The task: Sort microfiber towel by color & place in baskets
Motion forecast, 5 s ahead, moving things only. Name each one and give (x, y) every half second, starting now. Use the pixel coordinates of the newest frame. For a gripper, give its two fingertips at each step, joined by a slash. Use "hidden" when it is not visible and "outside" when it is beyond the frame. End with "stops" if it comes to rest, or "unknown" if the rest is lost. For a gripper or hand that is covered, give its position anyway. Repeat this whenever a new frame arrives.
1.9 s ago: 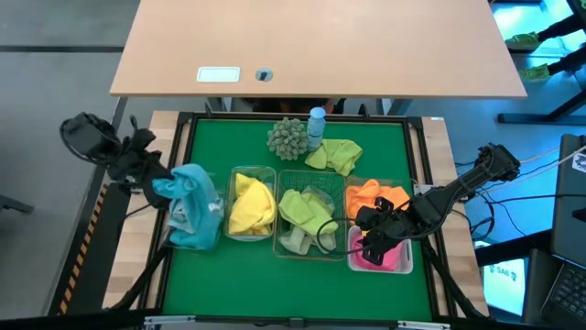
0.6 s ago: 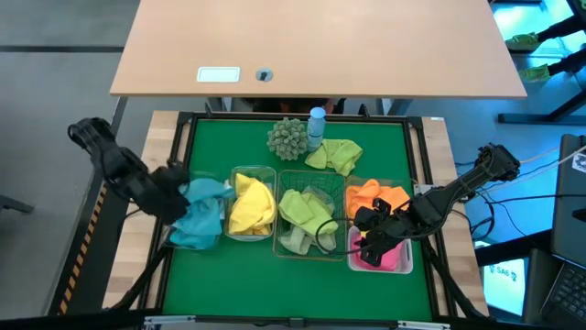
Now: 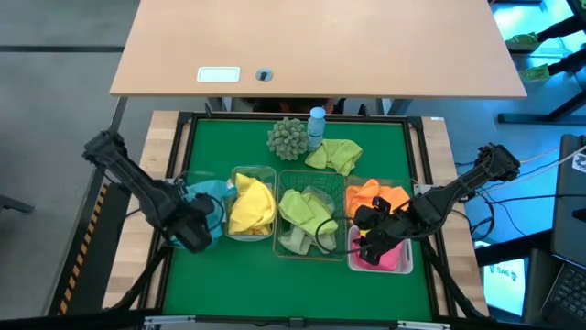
robot's left gripper: (199, 218)/(199, 218) (206, 232)/(206, 232) (208, 236)/(209, 238) (205, 232)/(207, 241) (201, 230)/(204, 240) (221, 216)/(225, 225) (213, 197)/(217, 206) (195, 205)/(200, 212) (200, 204)/(206, 212) (208, 203)/(212, 211) (235, 204)/(239, 213)
robot's right gripper: (353, 241)/(357, 227) (353, 241)/(357, 227) (353, 241)/(358, 227) (354, 243)/(358, 228) (354, 243)/(358, 228) (354, 243)/(358, 228) (354, 242)/(358, 228) (354, 242)/(358, 228) (354, 242)/(358, 228) (349, 234)/(354, 220) (337, 187)/(344, 175)

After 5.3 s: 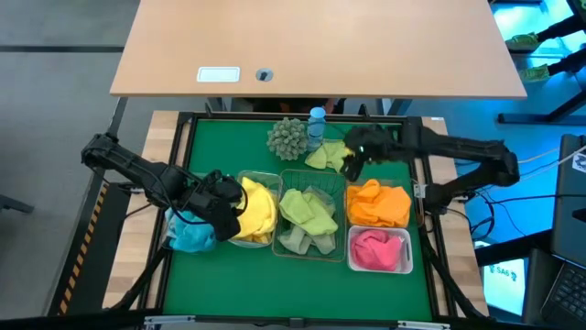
green microfiber towel: (335, 156) (335, 156) (335, 156) (335, 156) (335, 156) (335, 156) (335, 157) (335, 157) (335, 156) (330, 144) (314, 162)
light blue bottle: (315, 129) (315, 129) (315, 129) (315, 129) (315, 129) (312, 125) (307, 120) (302, 120) (299, 124) stops
robot's left gripper: (240, 202)/(243, 212) (241, 202)/(244, 212) (241, 202)/(244, 212) (242, 199)/(246, 208) (242, 198)/(246, 207) (242, 198)/(246, 207) (242, 198)/(246, 207) (242, 198)/(246, 207) (242, 198)/(246, 207) (232, 187)/(235, 196) (215, 168)/(216, 177)
robot's right gripper: (342, 159)/(351, 148) (348, 151)/(356, 141) (342, 159)/(349, 150) (342, 165)/(349, 156) (336, 161)/(344, 152) (338, 159)/(347, 153) (338, 166)/(347, 160) (342, 168)/(348, 164) (348, 163)/(349, 162) (344, 143)/(345, 142) (325, 155)/(325, 155)

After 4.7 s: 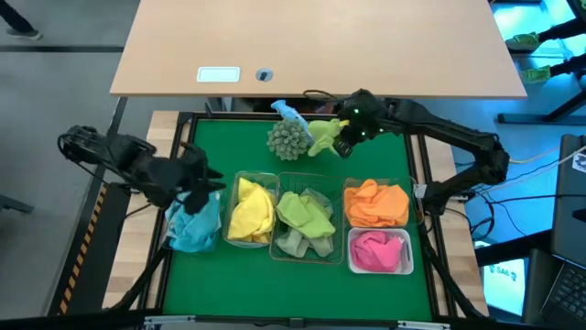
green microfiber towel: (327, 137) (305, 179) (301, 212) (300, 217) stops
robot's left gripper: (224, 178)/(227, 187) (210, 161)/(212, 170) (205, 157)/(206, 167) (205, 157)/(206, 167) (205, 157)/(206, 167) (207, 158)/(207, 168) (223, 170)/(223, 181) (222, 165)/(223, 175) (213, 160)/(214, 170) (219, 165)/(221, 174) (223, 167)/(224, 176)
robot's right gripper: (337, 139)/(337, 138) (322, 175)/(323, 174) (315, 218)/(315, 216) (310, 224)/(310, 222) (310, 228)/(311, 217) (322, 218)/(321, 202) (345, 190)/(343, 174) (357, 183)/(354, 169) (367, 180)/(364, 167) (371, 177)/(368, 166) (366, 173)/(364, 162)

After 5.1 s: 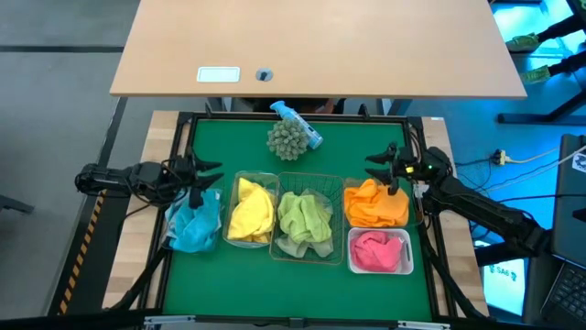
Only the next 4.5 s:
robot's right gripper: (365, 169)/(365, 159) (364, 167)/(369, 160) (363, 171)/(367, 163) (363, 182)/(364, 172) (369, 182)/(369, 170) (370, 199)/(367, 186) stops

